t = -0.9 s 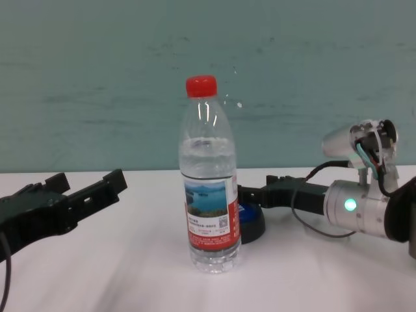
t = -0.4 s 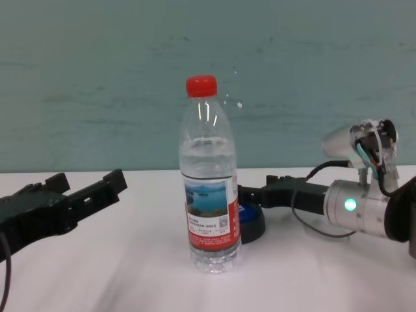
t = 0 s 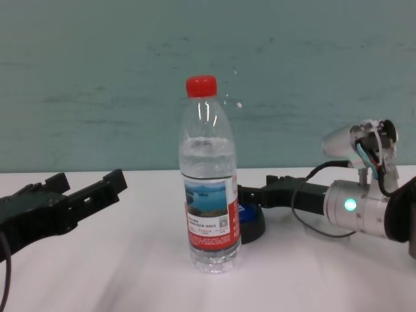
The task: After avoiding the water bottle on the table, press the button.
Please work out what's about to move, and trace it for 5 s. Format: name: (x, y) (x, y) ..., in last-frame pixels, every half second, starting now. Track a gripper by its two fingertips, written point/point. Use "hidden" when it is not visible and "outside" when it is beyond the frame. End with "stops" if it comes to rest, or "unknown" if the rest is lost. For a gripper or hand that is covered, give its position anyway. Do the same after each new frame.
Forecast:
right gripper: (235, 192)/(269, 182) (240, 179)/(276, 178) (235, 189)/(269, 183) (233, 178)/(266, 169) (237, 170)/(273, 162) (249, 166)/(288, 158) (266, 162)/(307, 155) (289, 172)/(333, 165) (291, 176)/(337, 169) (294, 180)/(342, 173) (296, 182)/(344, 175)

